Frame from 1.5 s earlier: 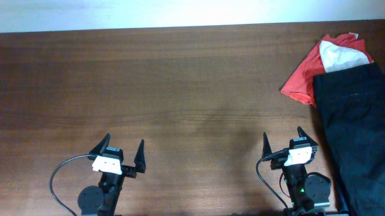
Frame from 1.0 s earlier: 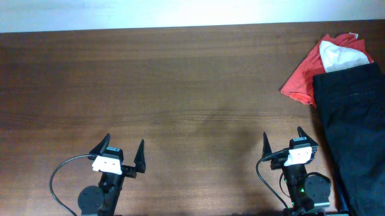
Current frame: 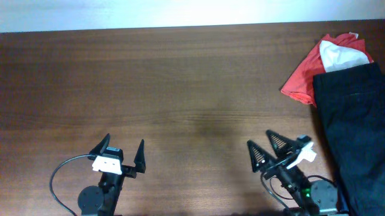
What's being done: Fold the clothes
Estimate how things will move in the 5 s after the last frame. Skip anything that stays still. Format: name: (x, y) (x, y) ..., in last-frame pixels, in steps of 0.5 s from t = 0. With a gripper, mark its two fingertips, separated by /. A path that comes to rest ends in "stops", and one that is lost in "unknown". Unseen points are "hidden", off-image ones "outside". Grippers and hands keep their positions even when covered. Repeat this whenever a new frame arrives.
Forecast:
black shorts: (356, 135) (356, 135) (356, 135) (353, 132) (343, 126) (250, 117) (197, 116) (204, 113) (215, 107) stops
left gripper: (109, 133)/(143, 139) (109, 133)/(143, 139) (109, 133)/(144, 139) (109, 133)/(144, 139) (109, 133)/(144, 139) (109, 133)/(144, 139) (109, 133)/(144, 139) (109, 133)/(144, 139) (114, 133)/(148, 142) (130, 128)/(158, 146) (148, 101)/(148, 117)
right gripper: (248, 141)/(268, 130) (273, 119)/(287, 112) (298, 97)/(306, 95) (313, 77)/(317, 77) (312, 61)/(317, 61) (220, 61)/(224, 68) (218, 96)/(220, 109) (260, 103)/(260, 110) (270, 84)/(274, 91) (273, 79)/(285, 91) (273, 79)/(285, 91)

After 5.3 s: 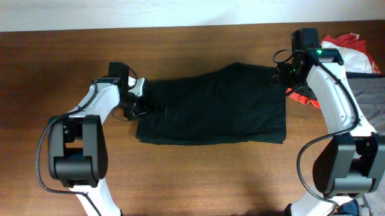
black shorts: (215, 107) (175, 105) (179, 106) (190, 108) (192, 111) (193, 111) (193, 111) (181, 107) (117, 89) (60, 72) (63, 75)
left gripper: (149, 105)/(148, 110) (129, 96)/(131, 101) (167, 99)/(170, 103) (188, 103)/(196, 105) (202, 129)/(213, 130) (216, 121)/(225, 123) (200, 105)/(205, 109) (146, 100)/(145, 105) (90, 99)/(90, 105) (65, 96)/(66, 101) (64, 99)/(66, 104)

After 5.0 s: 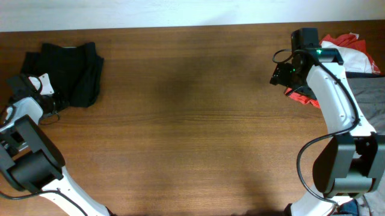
black shorts: (63, 75) (66, 68) (67, 64) (65, 65) stops
left gripper: (64, 99)/(66, 104) (65, 84)/(60, 96) (71, 71)/(62, 88) (66, 72)/(61, 86) (66, 78)/(54, 97) (82, 99)/(87, 113) (92, 126)/(121, 128) (94, 136)/(129, 134) stops
right gripper: (271, 83)/(285, 94) (271, 83)/(285, 94) (271, 83)/(285, 94) (271, 83)/(285, 94) (271, 83)/(285, 94) (271, 83)/(285, 94) (271, 83)/(285, 94) (271, 83)/(285, 94) (280, 85)/(295, 96) (278, 113)/(302, 116) (274, 127)/(303, 129)

